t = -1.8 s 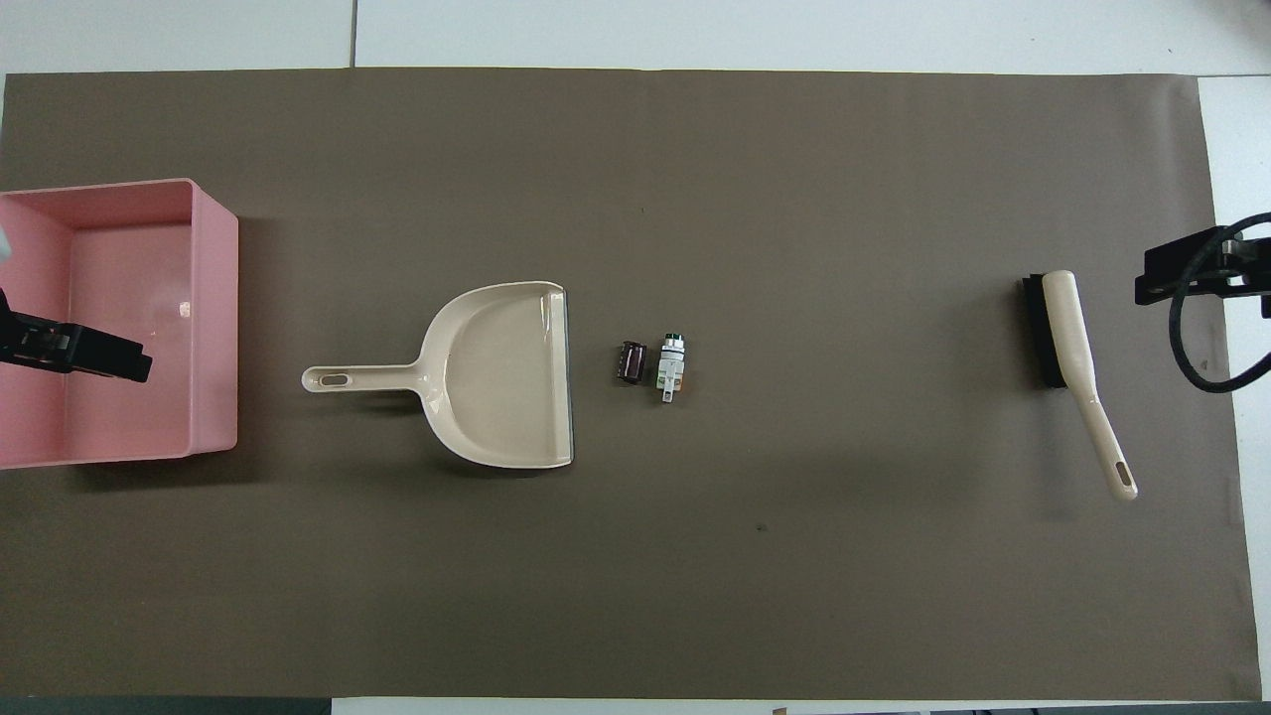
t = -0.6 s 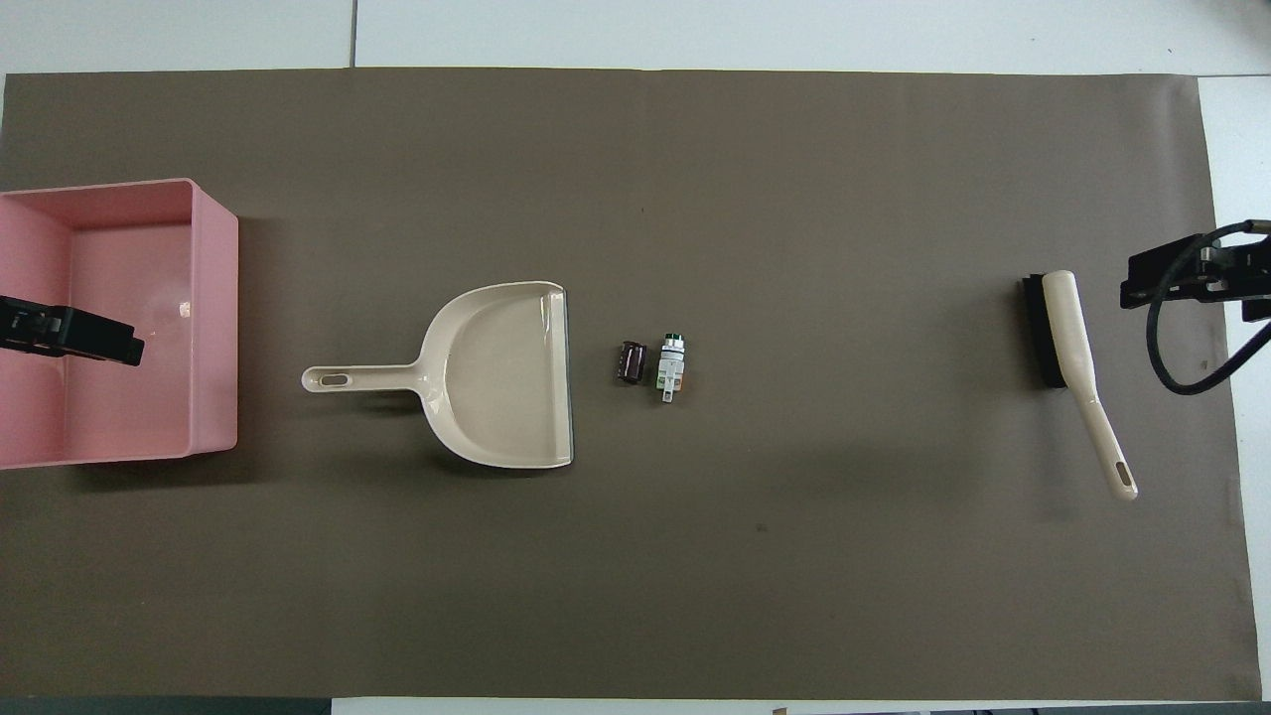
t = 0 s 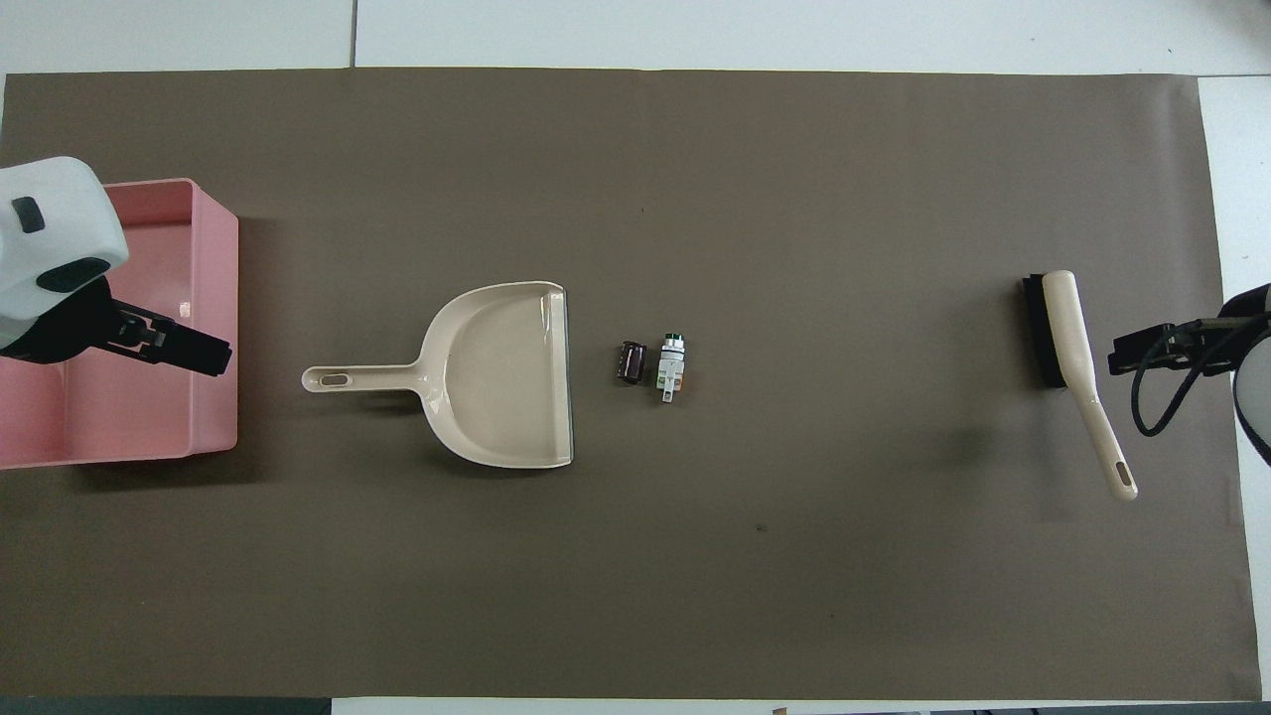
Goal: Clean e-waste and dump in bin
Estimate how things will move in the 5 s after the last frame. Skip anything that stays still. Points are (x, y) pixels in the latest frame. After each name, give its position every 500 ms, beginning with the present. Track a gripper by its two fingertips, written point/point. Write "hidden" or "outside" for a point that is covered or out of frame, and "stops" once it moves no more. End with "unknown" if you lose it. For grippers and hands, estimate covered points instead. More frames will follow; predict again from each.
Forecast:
beige dustpan: (477, 375) (477, 375) (477, 375) (477, 375) (477, 375) (476, 370) (500, 378) (512, 389) stops
beige hand brush with black bristles: (1074, 369) (1074, 369) (1074, 369) (1074, 369) (1078, 369) (1035, 349) (896, 373) (768, 389) (666, 394) (594, 395) (547, 394)
black cylindrical capacitor: (632, 362) (632, 362) (632, 362) (632, 362) (632, 362) (632, 362) (632, 362) (632, 362) hidden hidden (498, 349)
robot's left gripper: (208, 355)/(109, 327) (299, 371)/(237, 311) (377, 382)/(353, 311) (386, 392)/(373, 320) (393, 397)/(382, 328) (390, 384)/(386, 354) (402, 386)/(400, 360) (423, 395)/(424, 369) stops
robot's right gripper: (1208, 361)/(1119, 361) (1142, 405)/(1065, 402) (1138, 426)/(1065, 424) (1124, 429)/(1069, 429) (1103, 431)/(1082, 431) (1067, 411)/(1044, 412) (922, 435)/(898, 437) (810, 451)/(787, 452) (708, 454)/(687, 455) (605, 475)/(585, 475) (555, 468)/(534, 467)

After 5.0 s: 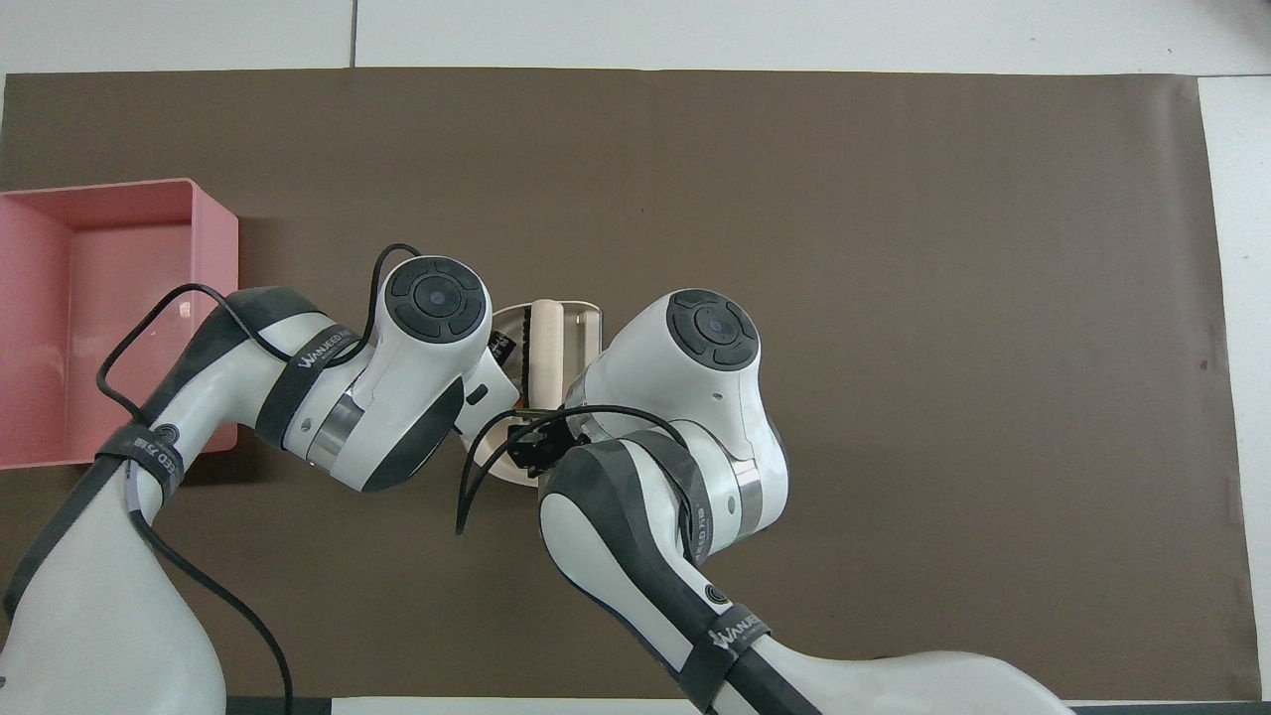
beige dustpan: (512, 393) (507, 390) (469, 355) (386, 315) (188, 277) (43, 287) (19, 290) (39, 298) (20, 302) (7, 304) (4, 324)
beige hand brush with black bristles: (544, 395) (584, 379) (797, 328) (998, 300) (1088, 352) (1094, 380) (1087, 379) stops
black cylindrical capacitor: (498, 350) (497, 348) (458, 315) (374, 278) (173, 246) (13, 259) hidden (159, 340) (167, 333) (139, 319) (135, 314)
white and orange push-button switch: hidden (526, 385) (486, 353) (404, 315) (208, 280) (50, 295) (19, 292) hidden hidden hidden hidden
robot's left gripper: (422, 401)/(423, 375) (423, 399)/(424, 373) (405, 379)/(408, 354) (295, 329)/(297, 300) (71, 311)/(70, 279) outside outside outside outside outside outside
robot's right gripper: (556, 469)/(535, 468) (585, 456)/(563, 454) (811, 405)/(786, 402) (1056, 359)/(1032, 359) (1113, 415)/(1091, 414) (1121, 440)/(1099, 440) (1110, 439)/(1090, 439) (1117, 440)/(1076, 439) (1184, 323)/(1097, 331) (1266, 297)/(1152, 285) (1256, 309)/(1142, 290)

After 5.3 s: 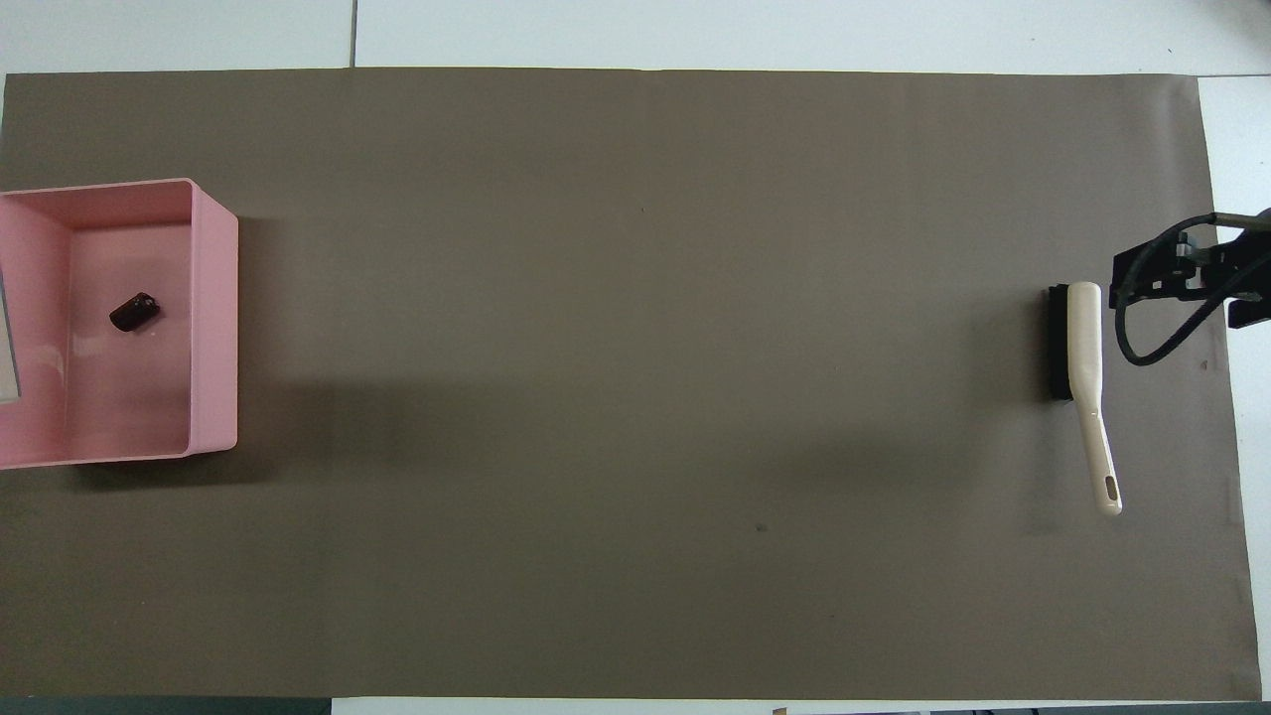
beige dustpan: (2, 338) (4, 329) (56, 290) (245, 318) (413, 352) (431, 350) stops
robot's left gripper: outside outside outside (132, 322)/(135, 290) (321, 345)/(327, 317) (339, 348)/(342, 322) (349, 346)/(351, 321) (350, 353)/(353, 319) (323, 363)/(327, 289) (264, 328)/(261, 246) (172, 340)/(155, 264)
robot's right gripper: (1230, 312)/(1116, 296) (1226, 313)/(1111, 302) (1217, 312)/(1102, 302) (1221, 317)/(1105, 307) (1228, 330)/(1107, 322) (1245, 331)/(1124, 320) (1234, 333)/(1113, 323) (1239, 324)/(1119, 314) (1229, 314)/(1111, 303) stops

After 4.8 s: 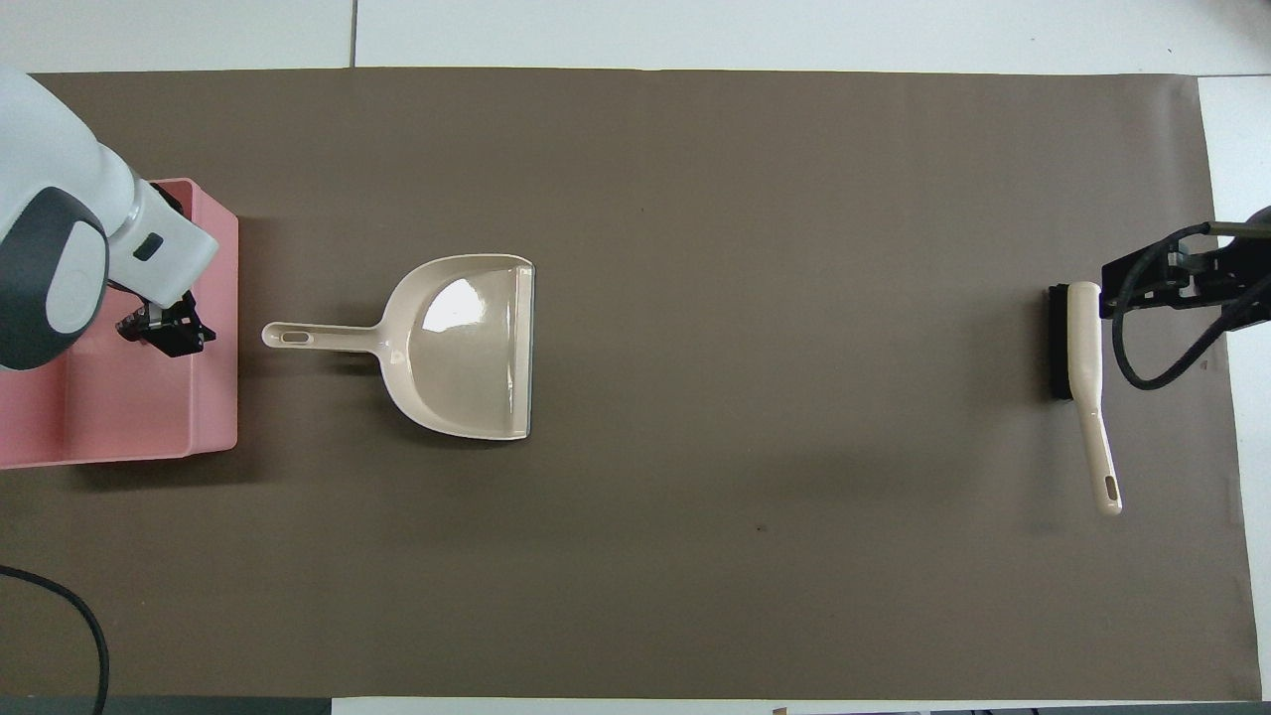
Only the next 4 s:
robot's left gripper: (198, 331)/(184, 252) (158, 357)/(133, 289) (161, 364)/(95, 319) (141, 339)/(46, 326) (77, 329)/outside (68, 352)/outside (76, 356)/outside (43, 356)/outside (59, 344)/outside

